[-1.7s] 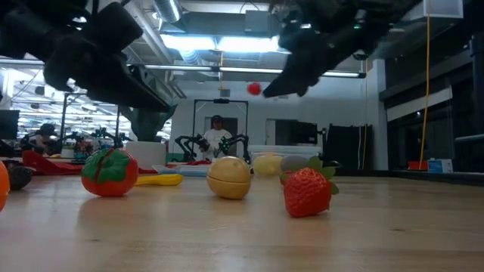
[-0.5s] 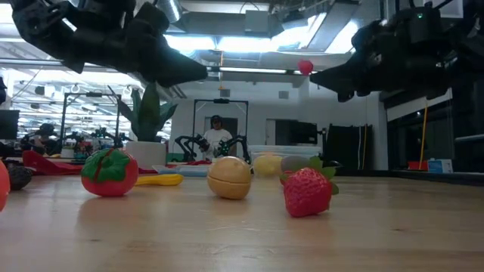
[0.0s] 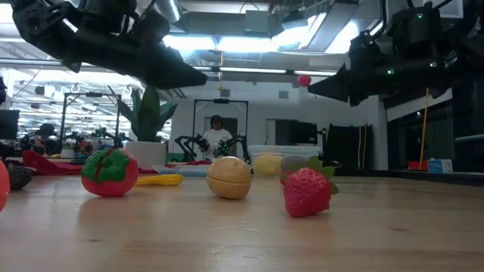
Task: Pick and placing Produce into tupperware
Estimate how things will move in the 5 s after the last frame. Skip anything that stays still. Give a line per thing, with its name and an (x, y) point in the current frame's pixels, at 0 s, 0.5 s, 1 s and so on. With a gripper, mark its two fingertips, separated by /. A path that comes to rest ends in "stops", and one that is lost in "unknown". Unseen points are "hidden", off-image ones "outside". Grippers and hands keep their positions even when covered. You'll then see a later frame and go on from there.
small red cherry: (304, 80) (305, 85) (297, 92) (294, 96) (292, 102) (285, 114) (283, 133) hidden hidden hidden hidden
robot's left gripper: (205, 82)/(206, 79) (201, 88)/(204, 86) (200, 92)/(202, 91) (198, 96)/(201, 95) (198, 96)/(201, 95) (198, 96)/(200, 96) (194, 105)/(196, 106) (194, 105)/(196, 106) (194, 105)/(196, 106) (196, 103)/(197, 103) (197, 101)/(198, 101)
robot's right gripper: (307, 90)/(307, 90) (309, 96)/(309, 96) (304, 102)/(304, 102) (298, 100)/(298, 100) (299, 103)/(299, 103) (291, 118)/(291, 118) (287, 131)/(287, 131) (295, 151)/(295, 151) (295, 158)/(296, 158) (288, 145)/(294, 147) (288, 119)/(291, 122)

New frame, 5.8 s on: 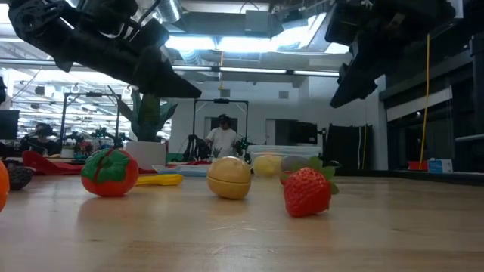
small red toy fruit: (290, 178) (290, 178) (290, 178) (290, 178) (290, 178) (290, 178) (290, 178) (290, 178) (290, 178) (297, 159) (305, 139)
robot's right gripper: (338, 96)/(332, 107) (316, 88)/(311, 101) (309, 91)/(306, 103) (297, 158)/(294, 160) (286, 170)/(285, 171) (285, 176)/(287, 175) (290, 191)/(290, 188) (288, 192)/(287, 188) (287, 190)/(287, 189) (273, 168)/(274, 169) (285, 107)/(286, 110)

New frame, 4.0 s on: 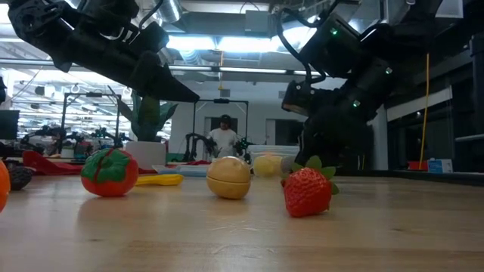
small red toy fruit: (290, 178) (297, 159) (305, 139) (312, 119) (316, 96) hidden hidden hidden hidden hidden (285, 125)
robot's right gripper: (287, 190)/(287, 189) (273, 168)/(274, 169) (285, 107)/(286, 110) (307, 125)/(307, 127) (314, 84)/(310, 89) (306, 96)/(308, 99) (309, 100)/(311, 102) (301, 94)/(305, 96) (296, 93)/(300, 95) (276, 112)/(280, 114) (279, 126)/(283, 128)

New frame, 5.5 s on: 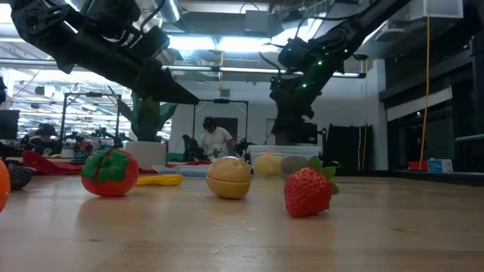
robot's left gripper: (196, 101)/(198, 102) (196, 102)/(197, 103) (194, 107)/(195, 108) (194, 107)/(195, 108) (181, 98)/(179, 99) (116, 83)/(103, 78) (72, 93)/(51, 87) (47, 112)/(20, 110) (43, 124)/(17, 124) (44, 124)/(18, 124) (23, 152)/outside
robot's right gripper: (274, 134)/(277, 134) (260, 143)/(263, 143) (258, 146)/(263, 147) (257, 139)/(263, 140) (253, 111)/(257, 113) (270, 77)/(270, 82) (268, 66)/(268, 73) (268, 65)/(268, 74) (268, 65)/(268, 74) (269, 65)/(268, 74) (265, 90)/(265, 97)

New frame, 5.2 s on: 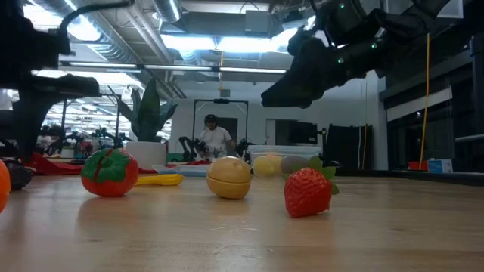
dark bumpy toy fruit: (17, 178) (17, 178) (17, 178) (17, 178) (16, 178) (28, 170) (88, 129) (175, 67) (186, 68) (198, 69) (216, 73)
robot's left gripper: (25, 162)/outside (41, 171)/(4, 177) (35, 176)/outside (34, 186)/outside (26, 191)/outside (30, 190)/(8, 194) (97, 138)/(85, 138) (183, 73)/(179, 70) (200, 69)/(198, 65) (206, 69)/(205, 65) (224, 74)/(223, 69)
robot's right gripper: (262, 98)/(262, 104) (260, 102)/(260, 108) (260, 101)/(260, 108) (260, 101)/(260, 107) (260, 101)/(260, 108) (260, 101)/(261, 108) (261, 104)/(262, 111) (263, 106)/(263, 112) (264, 109)/(262, 111) (251, 89)/(250, 85) (245, 75)/(242, 62)

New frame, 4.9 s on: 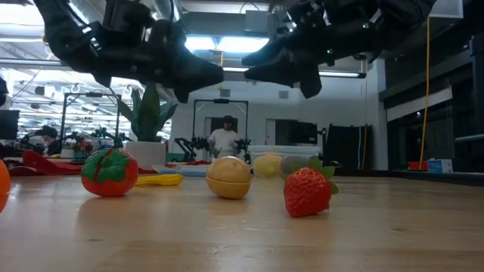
dark bumpy toy fruit: (214, 74) (224, 70) (233, 66) (241, 63) (243, 62) (245, 61) (250, 62) (254, 63) (263, 68) (273, 75) (275, 76)
robot's left gripper: (222, 77)/(221, 72) (241, 69)/(239, 62) (251, 65)/(249, 58) (251, 63)/(250, 56) (252, 62)/(250, 55) (252, 61)/(250, 50) (243, 64)/(237, 52) (221, 65)/(216, 58) (182, 65)/(180, 61) (179, 71)/(177, 68) (179, 70)/(178, 68)
robot's right gripper: (245, 75)/(242, 63) (244, 72)/(242, 57) (243, 71)/(242, 56) (243, 69)/(242, 57) (243, 67)/(242, 59) (242, 65)/(242, 58) (244, 68)/(244, 61) (247, 71)/(248, 66) (257, 73)/(258, 71) (267, 83)/(269, 84) (269, 73)/(269, 77)

